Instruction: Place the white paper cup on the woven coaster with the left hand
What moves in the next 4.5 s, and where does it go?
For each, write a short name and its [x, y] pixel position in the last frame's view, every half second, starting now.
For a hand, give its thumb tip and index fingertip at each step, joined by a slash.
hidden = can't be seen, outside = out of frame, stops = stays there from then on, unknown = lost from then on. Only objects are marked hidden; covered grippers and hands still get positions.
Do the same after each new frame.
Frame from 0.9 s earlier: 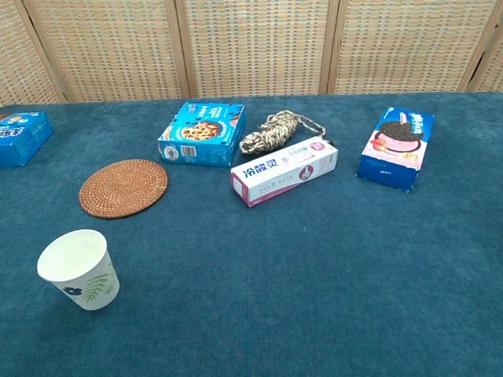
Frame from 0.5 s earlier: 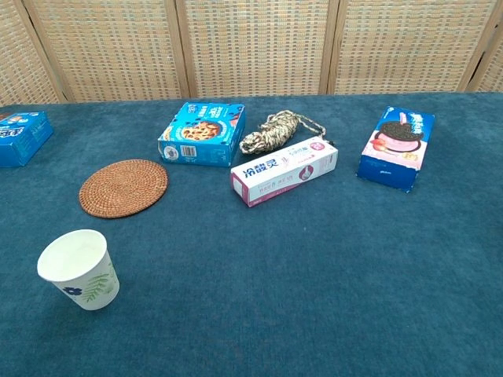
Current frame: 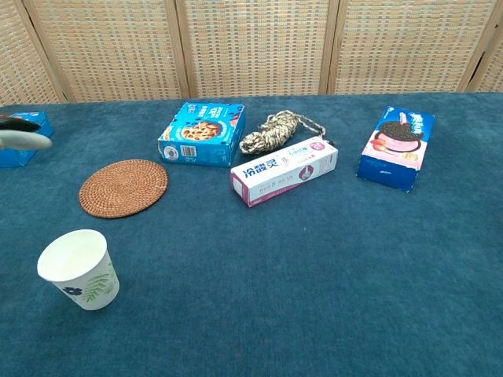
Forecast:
white paper cup with floral print: [80, 269] [80, 269] [75, 269] [78, 205] [90, 146] [106, 155] [112, 161] stops
left robot hand: [0, 228]/[52, 144] [46, 291]/[135, 196] [72, 296]/[130, 240] [79, 226]/[123, 171] [92, 156]/[117, 115] [111, 164]/[132, 126] [114, 171]/[138, 127] [93, 165]/[123, 106] [75, 156]/[109, 88] outside

